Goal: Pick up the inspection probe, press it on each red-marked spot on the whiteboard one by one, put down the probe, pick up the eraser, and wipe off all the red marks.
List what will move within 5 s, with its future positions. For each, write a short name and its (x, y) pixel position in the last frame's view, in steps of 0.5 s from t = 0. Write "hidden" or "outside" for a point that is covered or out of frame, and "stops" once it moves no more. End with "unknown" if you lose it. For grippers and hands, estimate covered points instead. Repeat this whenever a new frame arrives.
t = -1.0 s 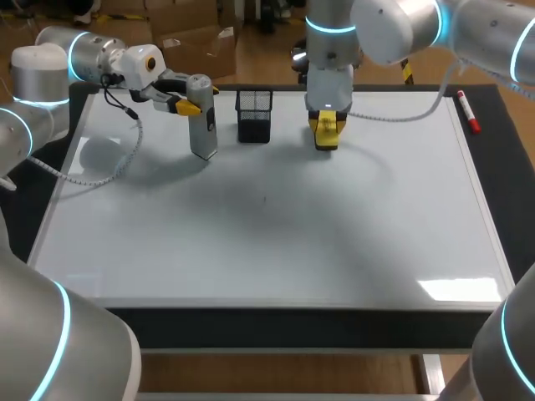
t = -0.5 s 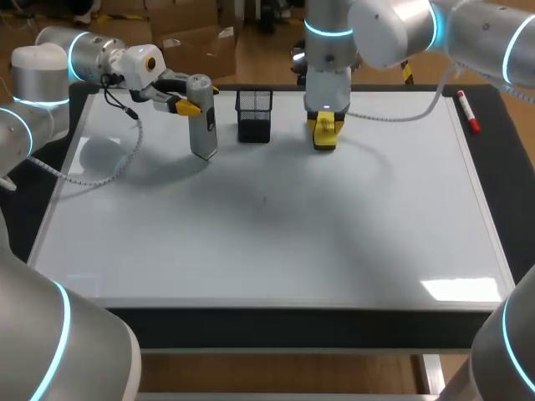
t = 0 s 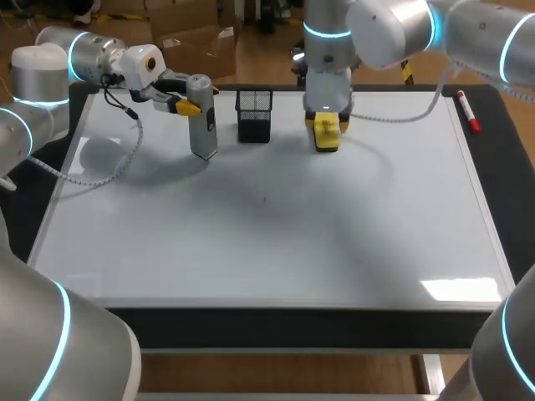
grey inspection probe: (201, 117) (201, 117) (201, 117) (201, 117) (202, 113) (204, 94) (211, 62) (228, 45) (246, 48) (243, 48) (240, 48)
robot's left gripper: (205, 98) (205, 98) (205, 98) (205, 98) (206, 97) (204, 75) (213, 39) (231, 22) (248, 27) (246, 26) (243, 25)
robot's right gripper: (328, 129) (338, 123) (364, 114) (381, 91) (385, 91) stops

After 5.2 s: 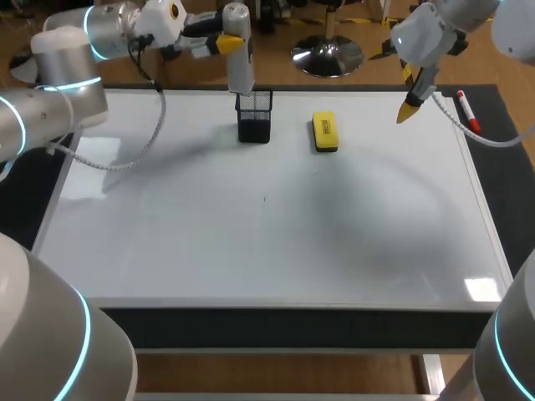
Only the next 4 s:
grey inspection probe: (239, 48) (249, 56) (252, 60) (253, 62) (249, 61) (252, 63) (253, 65) (254, 71) (253, 79)
robot's left gripper: (241, 26) (252, 33) (253, 36) (253, 37) (250, 37) (253, 38) (254, 41) (255, 47) (255, 57)

